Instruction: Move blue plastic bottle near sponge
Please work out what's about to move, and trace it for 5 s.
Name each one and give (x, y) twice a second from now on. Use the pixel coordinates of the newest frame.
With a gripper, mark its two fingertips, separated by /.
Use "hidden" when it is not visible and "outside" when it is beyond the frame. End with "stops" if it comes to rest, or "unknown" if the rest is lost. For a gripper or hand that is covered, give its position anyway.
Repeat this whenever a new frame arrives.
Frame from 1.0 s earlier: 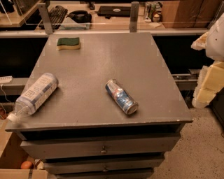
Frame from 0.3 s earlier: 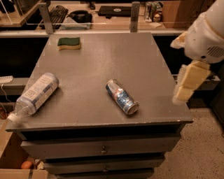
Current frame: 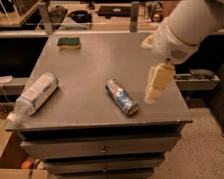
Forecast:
blue plastic bottle: (35, 96) (35, 96) (35, 96) (35, 96) (35, 96) (35, 96) (35, 96) (36, 94) (36, 88) (43, 70) (46, 62)
robot gripper: (149, 101)/(142, 46) (111, 105)/(103, 47) (98, 106)/(90, 47) (74, 105)/(63, 46) (59, 107)/(44, 51) (49, 110)/(29, 59) (38, 114)/(14, 67) (40, 108)/(22, 75) (41, 98)/(31, 81) (46, 80)/(36, 62) (49, 72)/(39, 55)

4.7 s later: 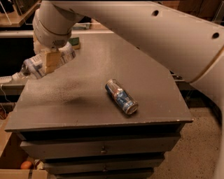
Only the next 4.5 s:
blue plastic bottle: (46, 62) (46, 62) (58, 53) (64, 45) (68, 43) (70, 44) (71, 44) (77, 45) (79, 46) (79, 46)
robot gripper: (49, 72)/(39, 55) (49, 72)/(39, 55) (61, 63)/(52, 45) (68, 53)/(60, 37) (71, 50)/(64, 35) (72, 50)/(66, 35) (73, 51)/(68, 36) (77, 58)/(69, 25) (81, 60)/(72, 17) (86, 59)/(79, 11)

